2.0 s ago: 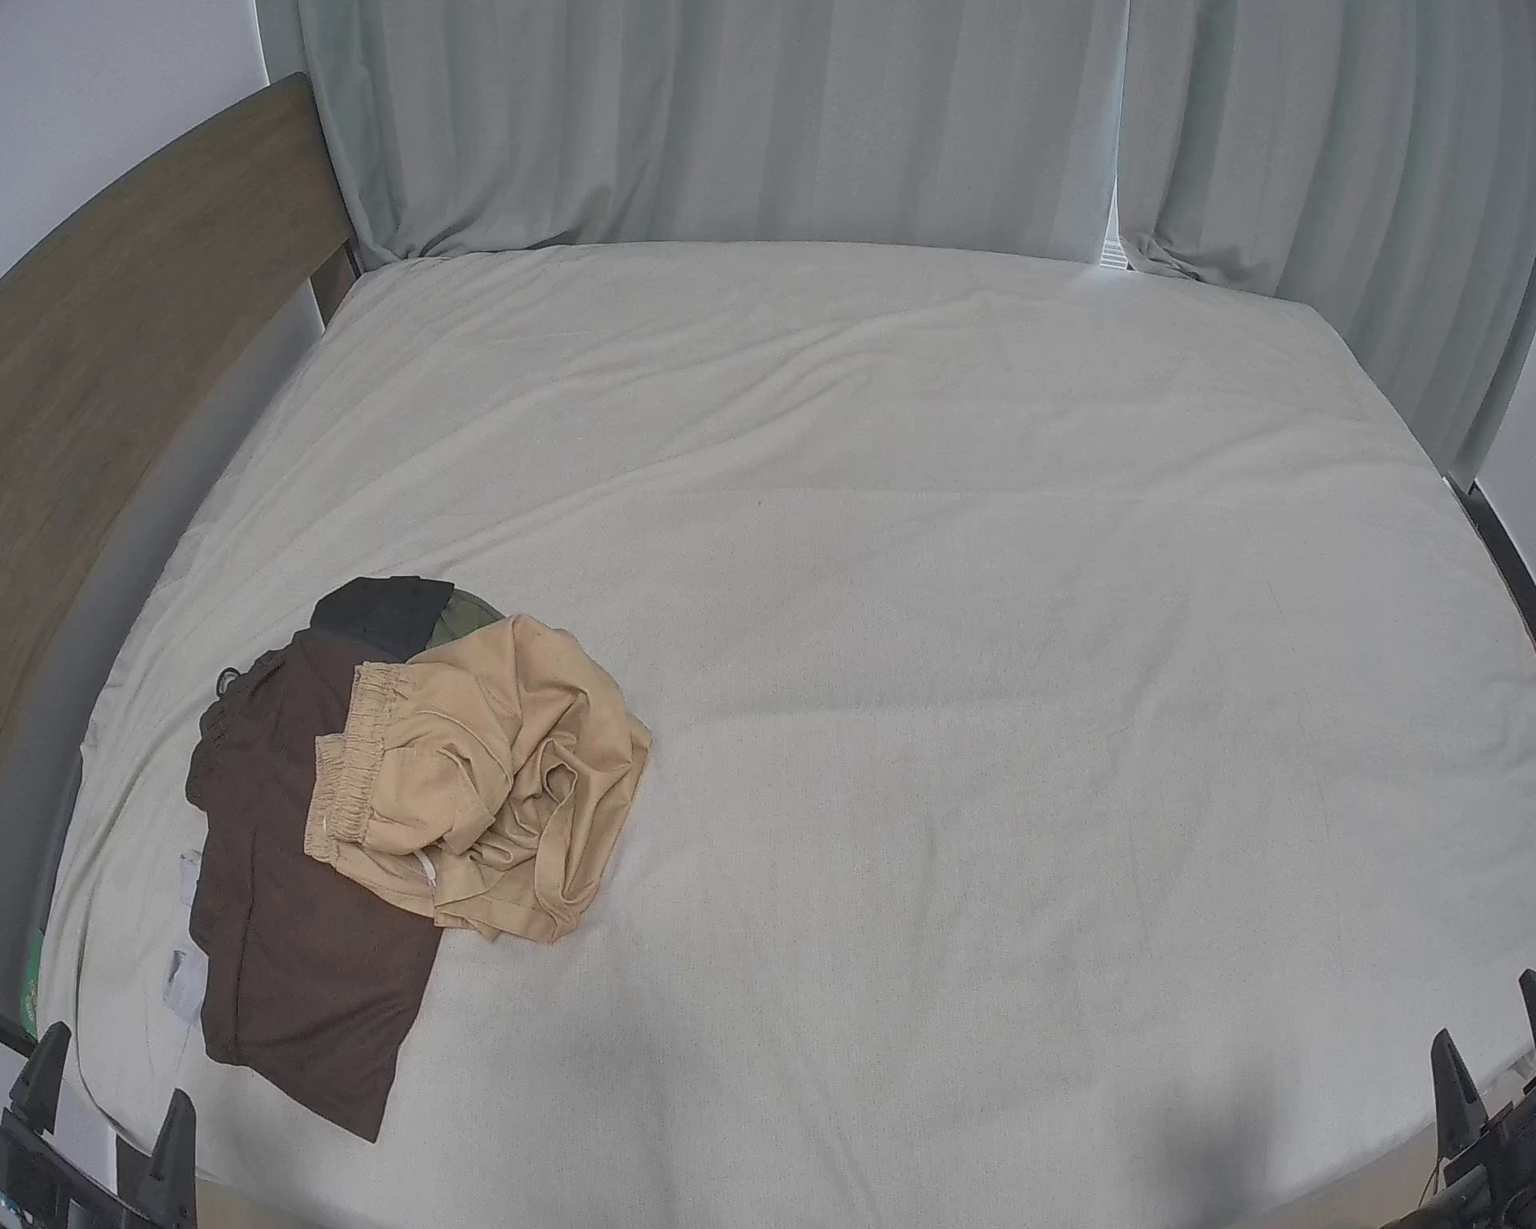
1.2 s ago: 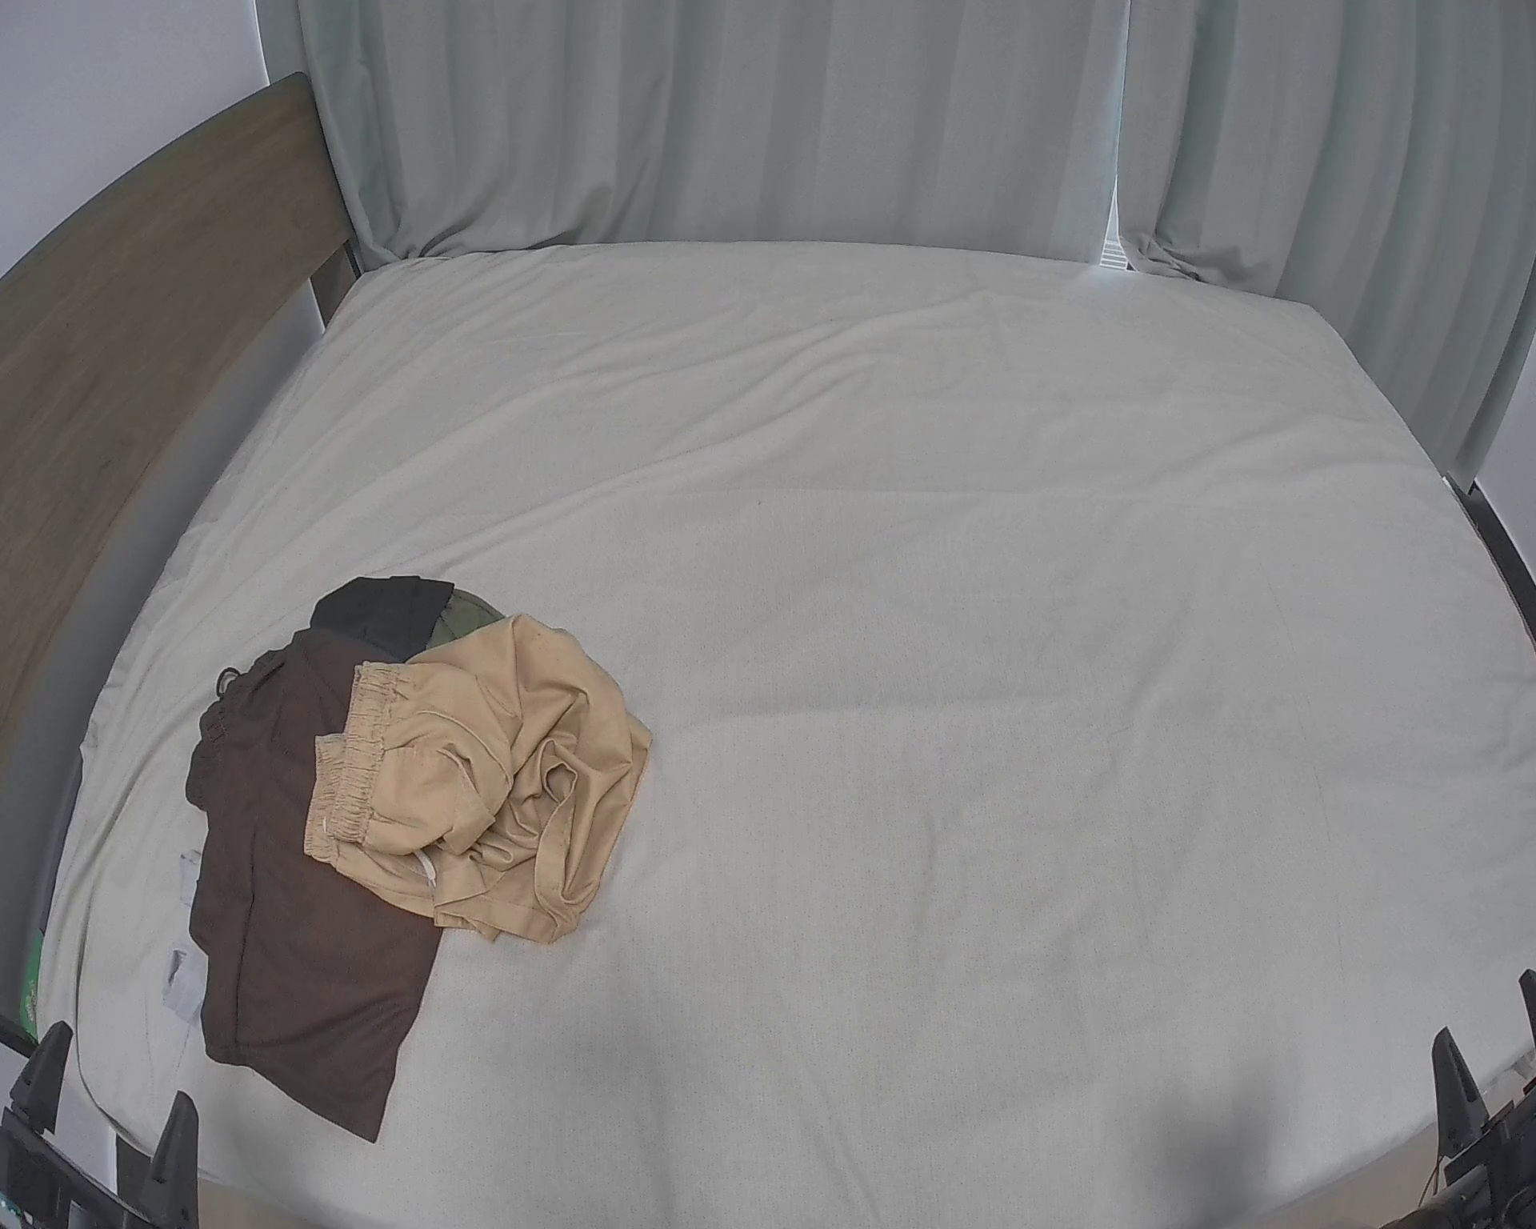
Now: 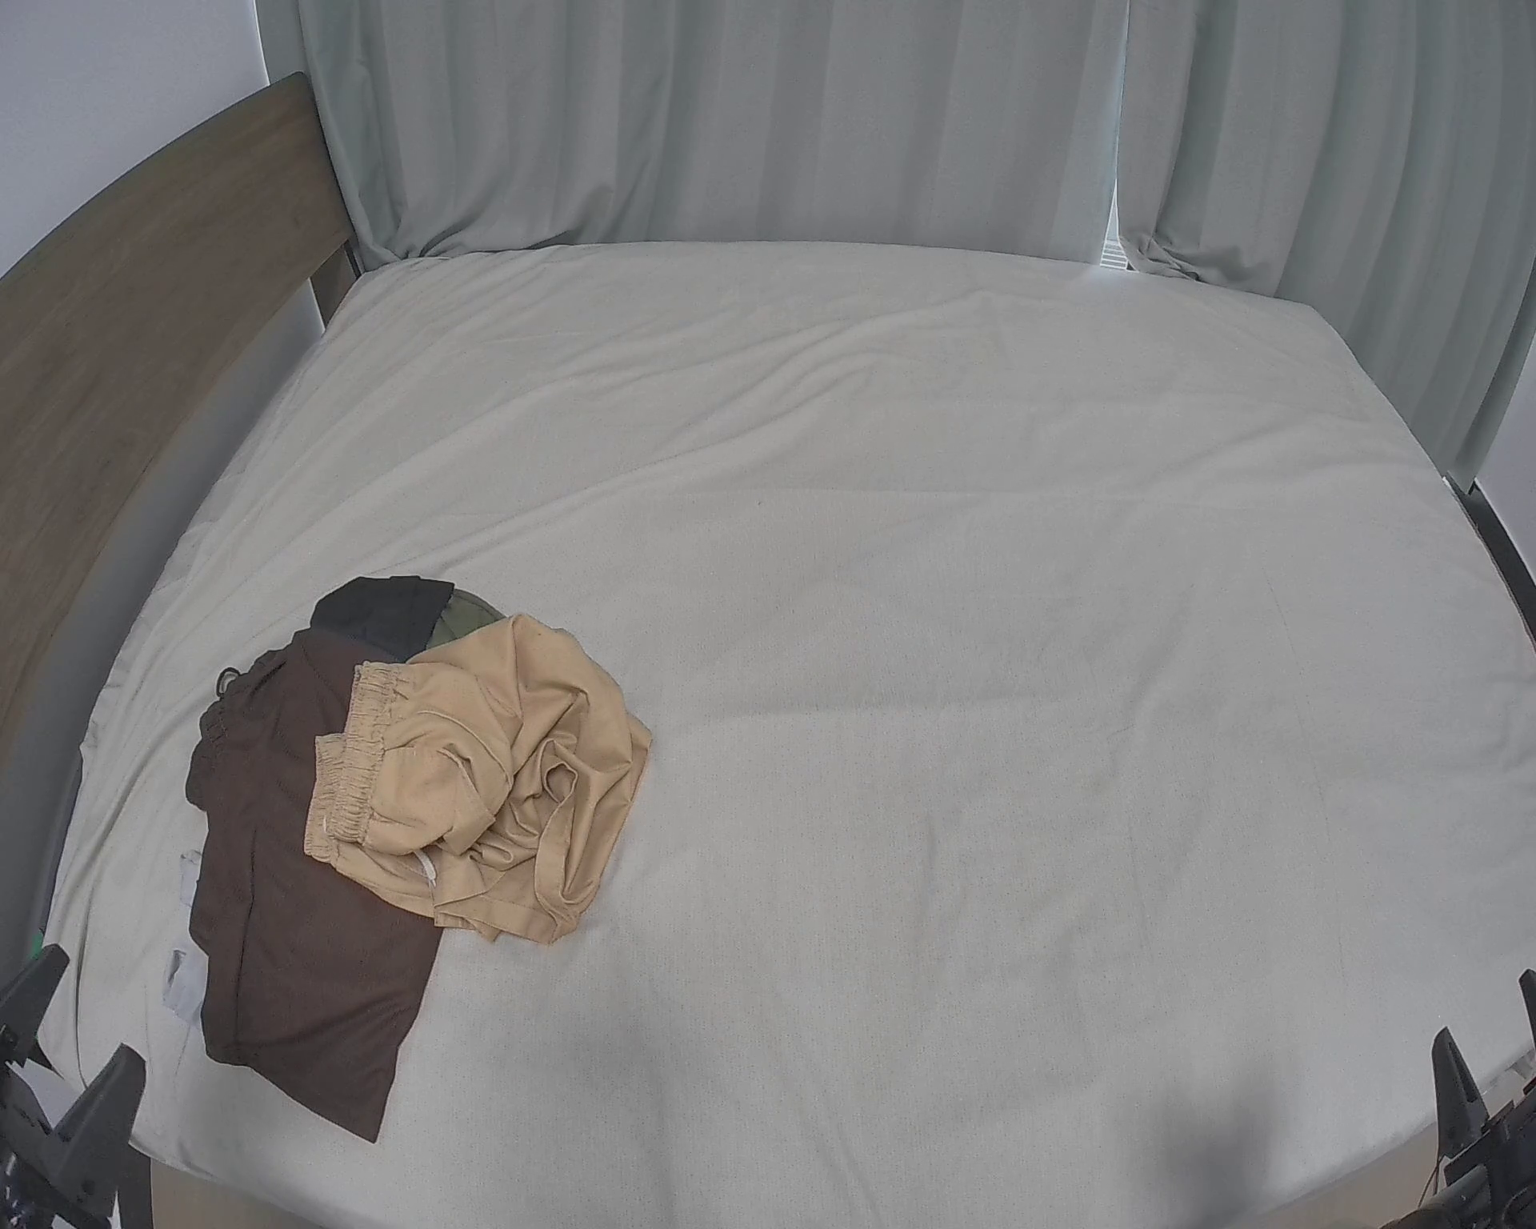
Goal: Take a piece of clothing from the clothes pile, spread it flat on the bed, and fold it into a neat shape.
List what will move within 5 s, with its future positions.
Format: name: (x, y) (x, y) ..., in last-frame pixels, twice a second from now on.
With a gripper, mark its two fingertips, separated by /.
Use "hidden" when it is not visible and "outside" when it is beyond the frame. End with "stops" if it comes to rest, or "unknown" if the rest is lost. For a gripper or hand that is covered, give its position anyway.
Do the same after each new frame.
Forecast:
robot's left gripper: (63, 951)/(131, 1049) (134, 917)/(190, 977) (185, 858)/(248, 891) (222, 829)/(275, 844) (234, 782)/(284, 771) (261, 740)/(316, 725) (290, 727)/(345, 709) (309, 734)/(365, 712) (338, 741)/(393, 732) (365, 744)/(415, 742) (399, 745)/(450, 747)

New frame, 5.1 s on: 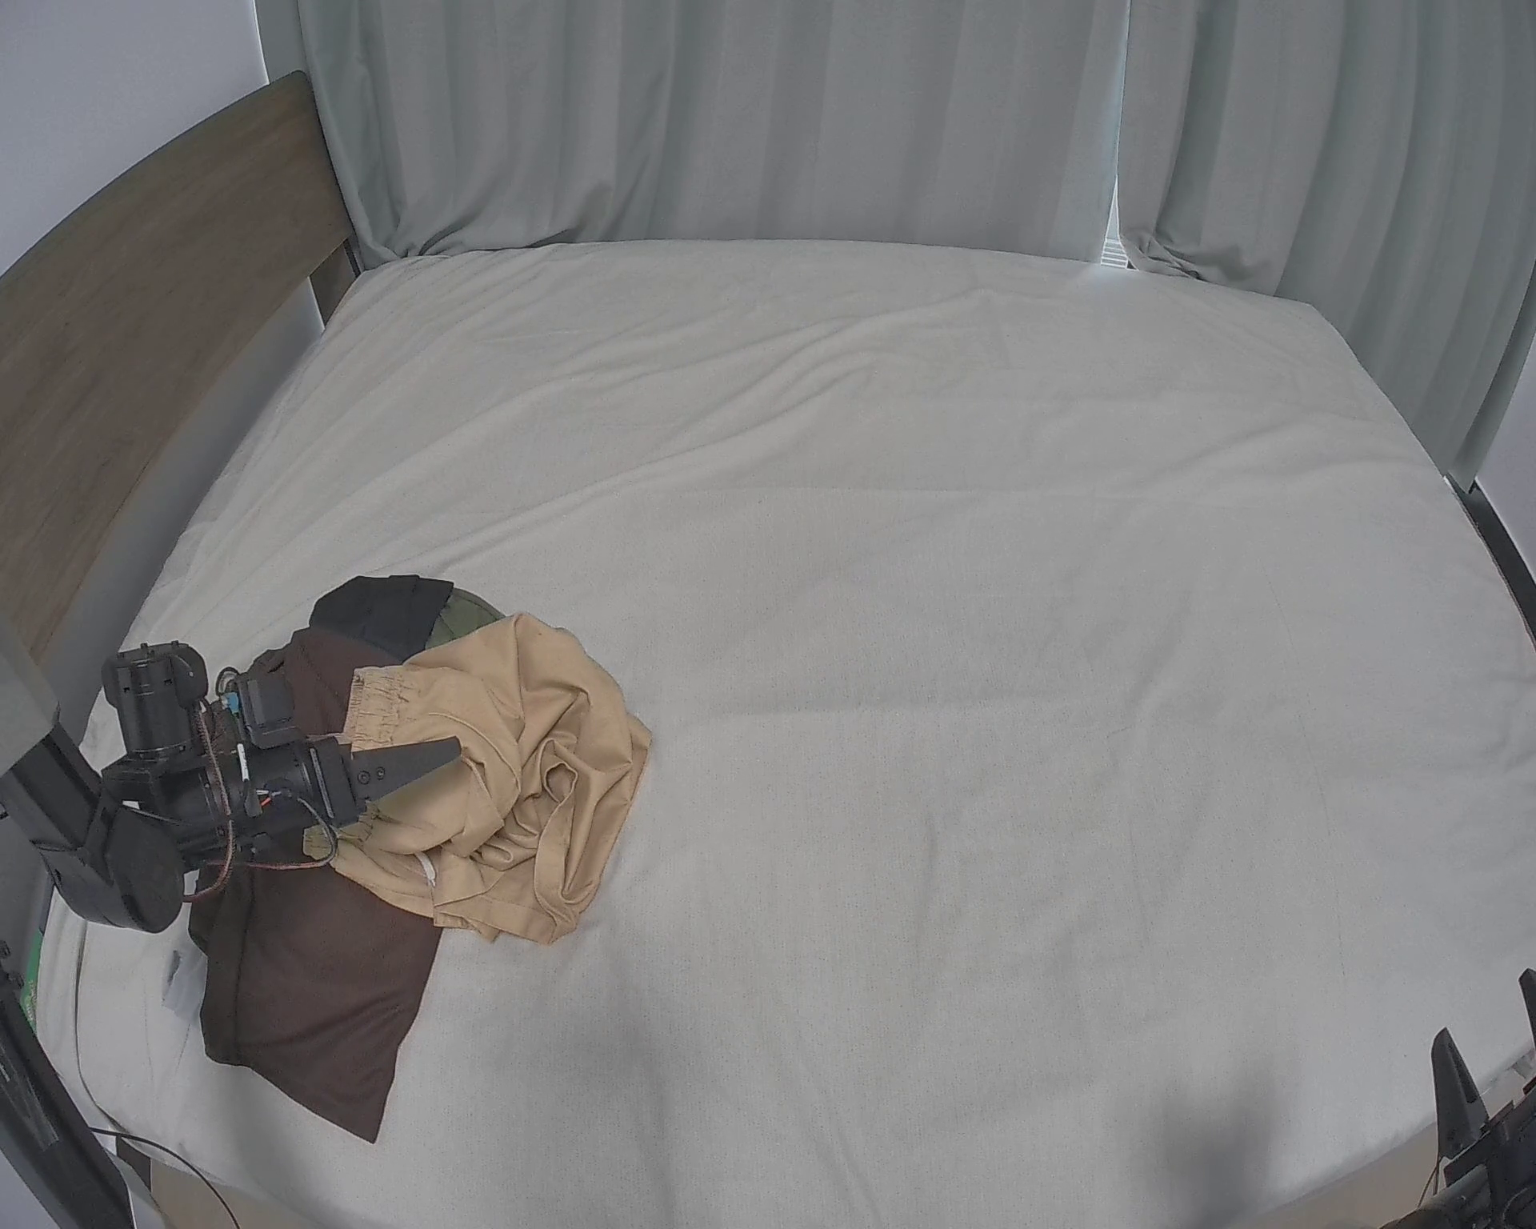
tan drawstring shorts: (485, 778) (485, 778) (487, 778) (487, 775) (489, 774) (491, 775) (494, 779) (503, 787) (524, 795) (563, 801) (649, 830)
robot's left gripper: (405, 747)/(457, 750) (423, 739)/(468, 738) (444, 751)/(447, 751) (429, 734)/(431, 733) (410, 718)/(412, 718) (409, 718)/(411, 717) (414, 695)/(415, 694) (430, 684)/(432, 682) (508, 668)/(510, 665) (589, 636)/(592, 632) (689, 622)/(691, 616)

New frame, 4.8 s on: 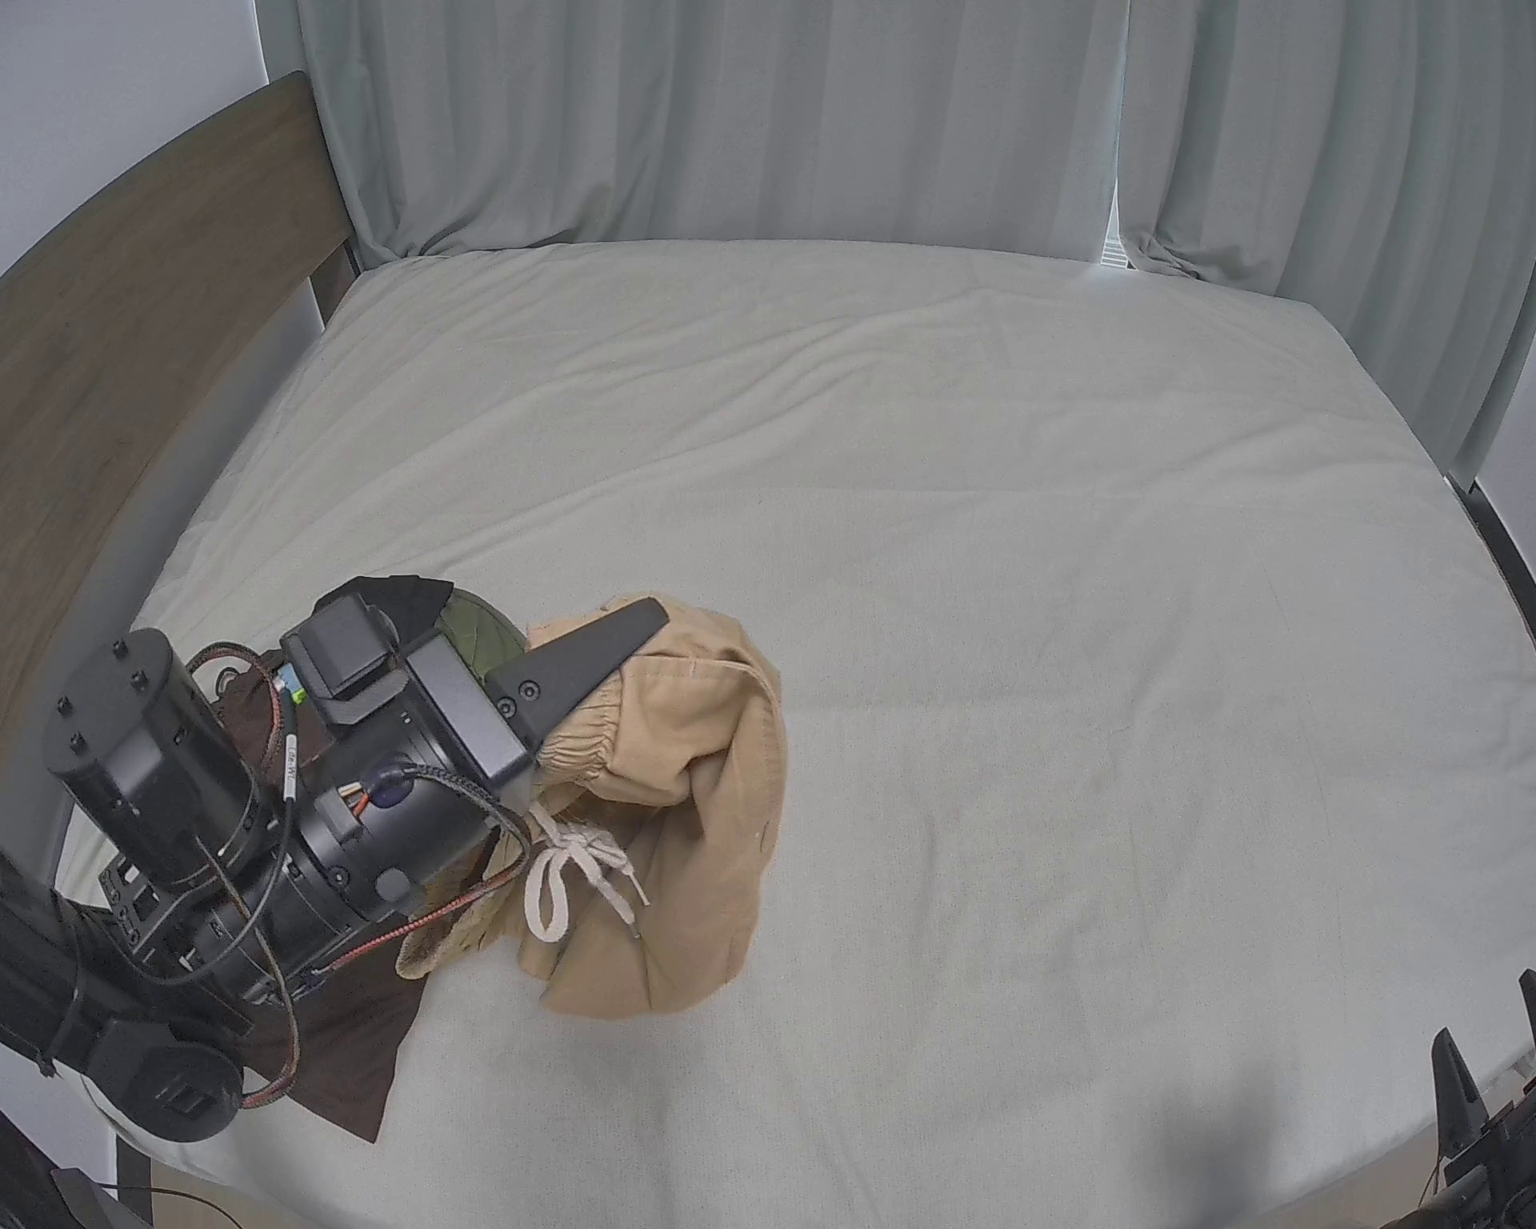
tan drawstring shorts: (619, 811) (694, 857) (799, 895) (869, 934) (989, 929) (1129, 821) (1095, 807) (990, 835) (907, 846) (862, 839) (847, 855)
robot's left gripper: (653, 623)/(656, 617) (765, 630)/(768, 624) (940, 676)/(945, 672) (1056, 757)/(1063, 754) (1174, 658)/(1181, 653) (1309, 408)/(1315, 397) (1114, 561)/(1119, 553) (862, 674)/(865, 669) (735, 639)/(738, 634) (634, 644)/(637, 638) (608, 694)/(611, 690)

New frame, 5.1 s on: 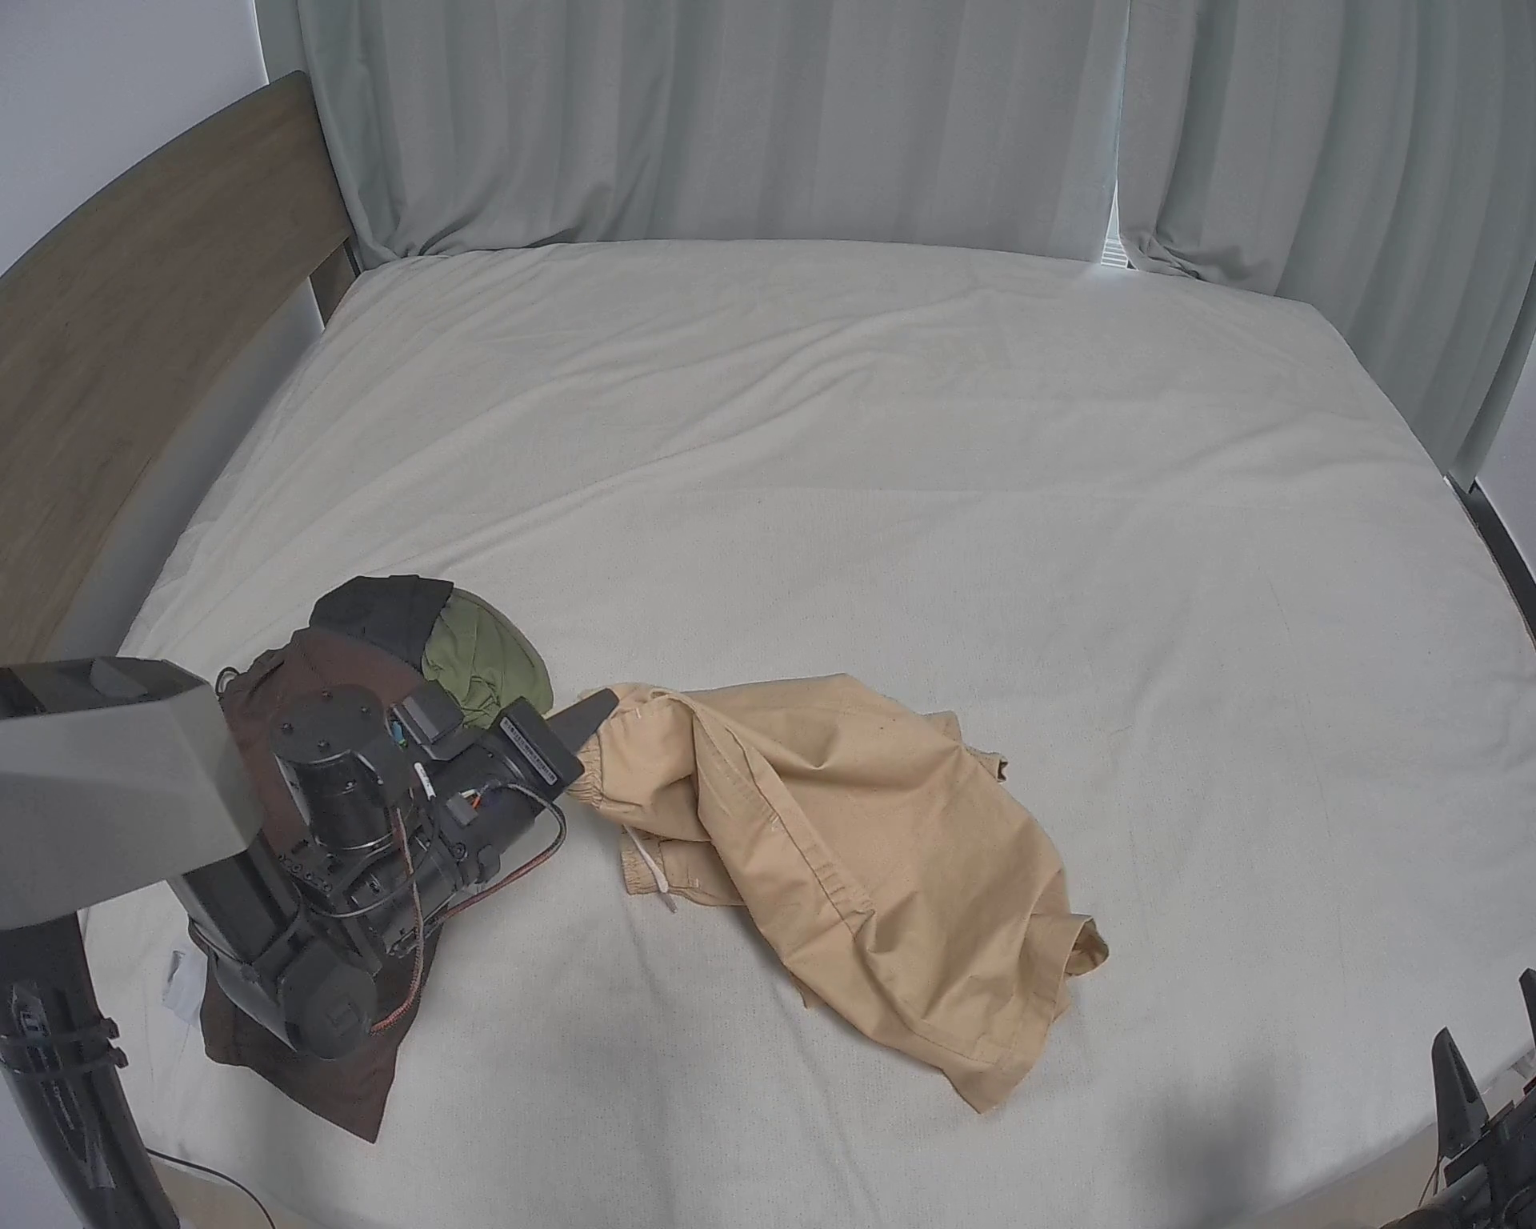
robot's left gripper: (609, 707)/(613, 703) (604, 720)/(608, 716) (601, 726)/(606, 722) (598, 723)/(602, 719) (599, 712)/(602, 708) (601, 723)/(606, 719) (599, 728)/(603, 725) (598, 732)/(601, 728) stops
robot's right gripper: (1444, 1031)/(1525, 973) (1443, 1031)/(1525, 973) (1490, 990)/outside (1510, 866)/outside (1416, 882)/(1476, 796) (1332, 923)/(1380, 821) (1265, 954)/(1295, 883) (1176, 966)/(1221, 914) (1112, 976)/(1163, 932) (1057, 992)/(1113, 947) (1023, 1006)/(1080, 965)

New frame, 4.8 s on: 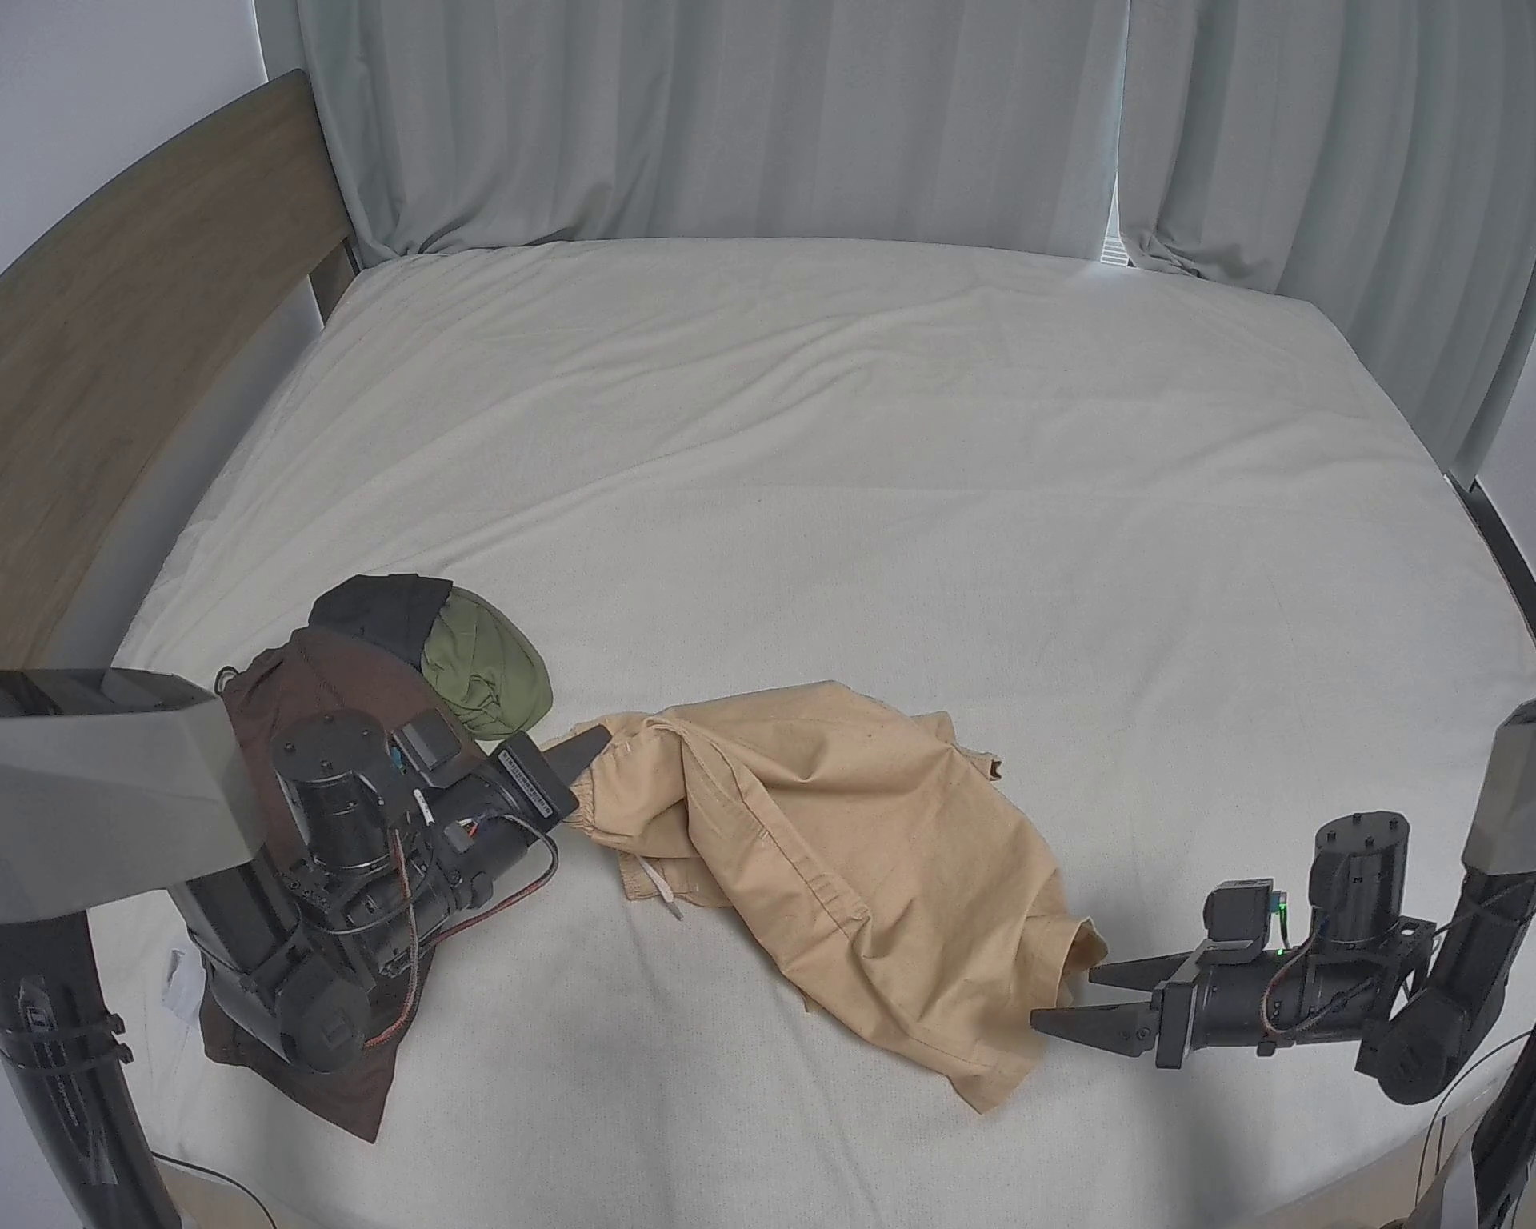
tan drawstring shorts: (845, 864) (845, 864) (845, 864) (845, 860) (850, 852) (863, 838) stops
robot's right gripper: (1034, 1014)/(1091, 971) (1000, 1039)/(1059, 1002) (976, 1022)/(1032, 986) (1011, 1003)/(1014, 1001) (1091, 825)/(1093, 825) (1169, 728)/(1171, 729) (1135, 780)/(1141, 783) (1099, 852)/(1148, 850) (1075, 901)/(1125, 893) (1049, 944)/(1097, 927) (1034, 936)/(1082, 917)

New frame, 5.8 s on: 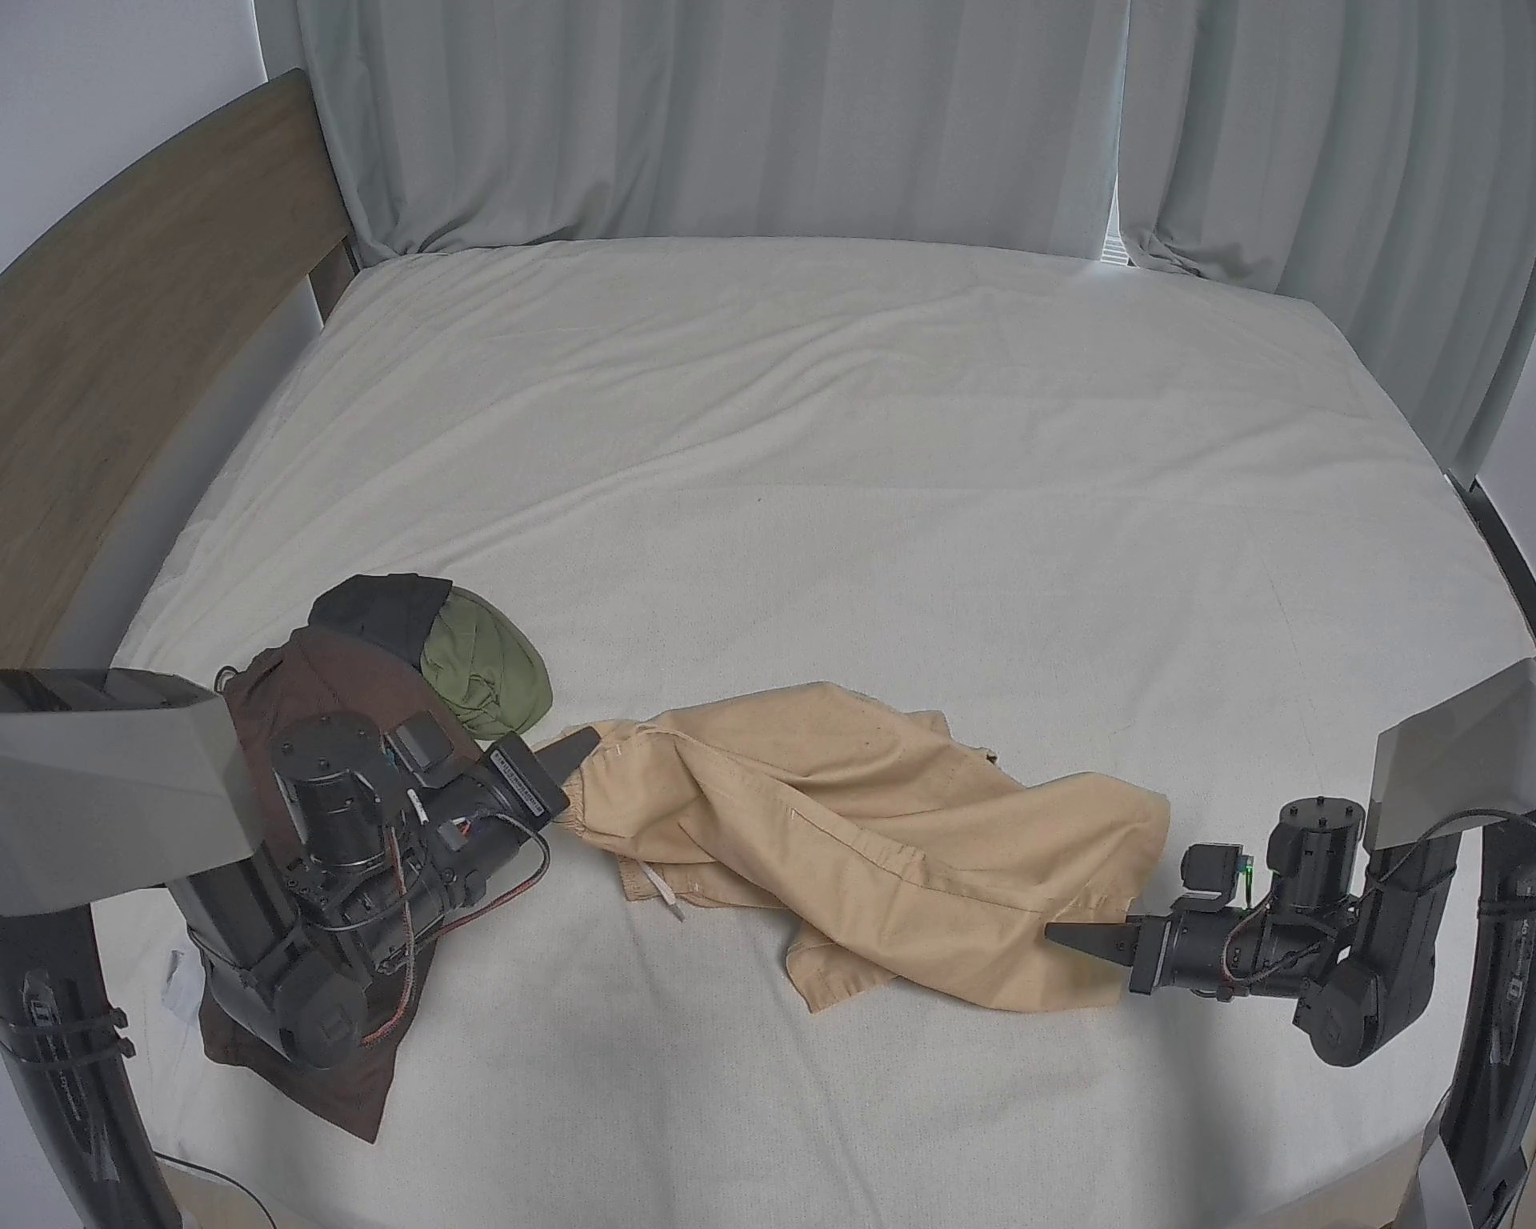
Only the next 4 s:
tan drawstring shorts: (869, 847) (868, 843) (867, 839) (867, 841) (869, 845) (867, 845) (828, 820) (790, 810) (777, 809)
robot's left gripper: (591, 744)/(594, 740) (588, 740)/(592, 736) (586, 736)/(590, 732) (586, 736)/(590, 732) (585, 733)/(589, 730) (585, 730)/(589, 727) (572, 662)/(575, 658) (541, 639)/(544, 635) (500, 643)/(502, 640)
robot's right gripper: (1049, 926)/(1063, 920) (1093, 881)/(1095, 880) (1120, 873)/(1121, 872) (1087, 891)/(1114, 860) (1054, 941)/(1084, 904) (1071, 910)/(1072, 908) (1085, 863)/(1087, 861) (1105, 818)/(1106, 815) (1126, 786)/(1127, 784)

